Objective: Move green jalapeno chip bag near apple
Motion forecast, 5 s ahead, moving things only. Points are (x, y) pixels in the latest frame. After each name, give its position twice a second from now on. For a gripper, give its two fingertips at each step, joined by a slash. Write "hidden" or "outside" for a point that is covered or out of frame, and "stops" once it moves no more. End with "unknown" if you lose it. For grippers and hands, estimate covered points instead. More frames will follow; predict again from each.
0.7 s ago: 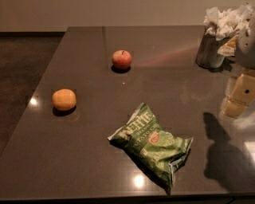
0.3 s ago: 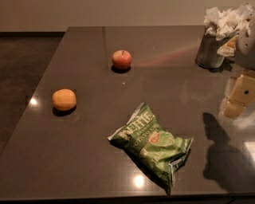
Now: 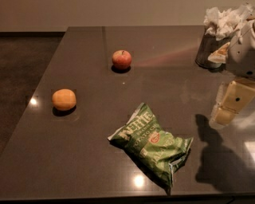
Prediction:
green jalapeno chip bag: (152, 145) (152, 145) (152, 145) (152, 145) (150, 142) (148, 133) (147, 115) (147, 97) (146, 85) (145, 78) (145, 75)
robot gripper: (215, 126)/(209, 59) (194, 146)/(187, 76) (175, 163)/(170, 91) (160, 177)/(158, 105) (155, 173)/(155, 114) (152, 158)/(153, 120) (152, 128)/(155, 109) (151, 107)/(153, 92) (149, 93)/(151, 79) (147, 83)/(150, 72) (147, 81)/(150, 70)

